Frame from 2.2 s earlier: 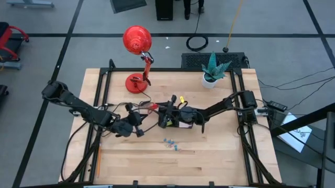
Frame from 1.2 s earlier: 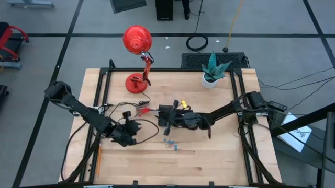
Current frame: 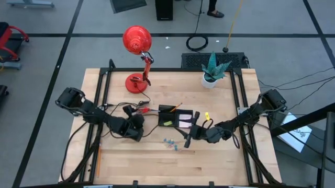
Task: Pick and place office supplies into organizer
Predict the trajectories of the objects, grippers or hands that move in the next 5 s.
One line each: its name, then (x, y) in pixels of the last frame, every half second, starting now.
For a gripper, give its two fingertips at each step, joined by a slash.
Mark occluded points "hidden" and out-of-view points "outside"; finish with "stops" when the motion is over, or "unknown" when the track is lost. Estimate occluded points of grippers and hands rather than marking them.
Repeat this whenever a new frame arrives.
red-handled scissors: (150, 110) (151, 111) (153, 113) (156, 115) (159, 110) (161, 103) (159, 98) (156, 97) (155, 97) (153, 98) (152, 96)
robot's left gripper: (139, 108)/(143, 117) (142, 109)/(143, 112) (145, 111)/(145, 112) (148, 112)/(148, 112) (150, 100)/(150, 100) (156, 98)/(156, 98) (154, 91)/(153, 91) (151, 88)/(150, 88) (151, 89)/(151, 89) (151, 91)/(150, 91) (150, 88)/(150, 88)
robot's right gripper: (175, 126)/(177, 119) (175, 126)/(177, 119) (175, 129)/(178, 122) (182, 131)/(184, 124) (191, 134)/(194, 127) stops

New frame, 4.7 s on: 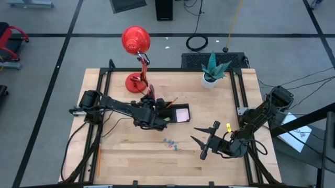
red-handled scissors: (152, 97) (151, 96) (153, 97) (151, 100) (150, 102) (150, 104) (151, 105) stops
robot's left gripper: (151, 90)/(150, 90) (150, 89)/(149, 89) (152, 94)/(152, 94) (150, 95)/(150, 95) (149, 97)/(148, 97) (150, 99)/(148, 98) (153, 100)/(150, 99) (153, 101)/(151, 101) (154, 102)/(150, 102) (155, 103)/(148, 102) (155, 106)/(149, 105)

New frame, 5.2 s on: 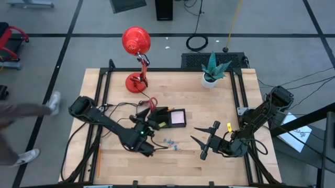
robot's left gripper: (156, 108)/(150, 107) (152, 118)/(153, 122) (123, 114)/(127, 122) (122, 125)/(122, 125) (127, 124)/(127, 124) (138, 133)/(138, 133) (151, 136)/(151, 136) (152, 131)/(152, 131) (153, 135)/(153, 135) (155, 129)/(155, 129) (151, 128)/(151, 128)
robot's right gripper: (192, 135)/(195, 128) (192, 137)/(195, 129) (192, 137)/(196, 129) (188, 135)/(191, 129) (180, 131)/(180, 131) (187, 126)/(187, 126) (187, 129)/(187, 129) (185, 124)/(185, 124) (187, 130)/(187, 130) (187, 131)/(187, 131) (194, 124)/(194, 124)

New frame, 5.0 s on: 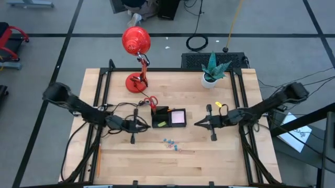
robot's left gripper: (151, 128)/(151, 128) (137, 117)/(137, 117) (136, 120)/(136, 121) stops
robot's right gripper: (194, 124)/(194, 124) (202, 122)/(202, 122) (206, 120)/(206, 120) (194, 137)/(194, 134) (185, 147)/(185, 138) (180, 154)/(180, 146) (179, 152)/(181, 144) (180, 154)/(182, 147) (178, 154)/(180, 146) (180, 152)/(182, 148) (180, 152)/(181, 149)

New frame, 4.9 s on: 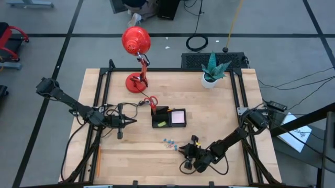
pink binder clip: (179, 149) (173, 141) (167, 132) (163, 126) (162, 123) stops
robot's left gripper: (137, 121)/(137, 121) (137, 121)/(137, 121) (137, 121)/(137, 121) (137, 121)/(137, 121) (137, 121)/(137, 121) (137, 121)/(137, 121) (137, 120)/(137, 121) (137, 121)/(137, 121) (137, 121)/(137, 121) (138, 135)/(138, 136) (155, 139)/(155, 140)
robot's right gripper: (181, 151)/(181, 149) (178, 149)/(178, 147) (166, 134)/(167, 132) (163, 124)/(164, 123) (162, 121)/(162, 120) (160, 122)/(161, 120) (160, 122)/(162, 119) (165, 137)/(165, 136) (173, 149)/(173, 149) (180, 131)/(180, 131) (182, 129)/(182, 129)

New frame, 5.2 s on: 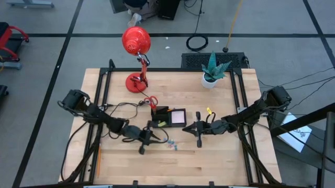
robot's left gripper: (161, 140)/(160, 142) (164, 141)/(162, 148) (167, 137)/(164, 144) (166, 136)/(164, 142) (166, 136)/(163, 142) (168, 137)/(166, 143) (169, 139)/(166, 145) (169, 139)/(166, 145) (169, 141)/(168, 143) (168, 142)/(167, 144) (167, 144)/(164, 148)

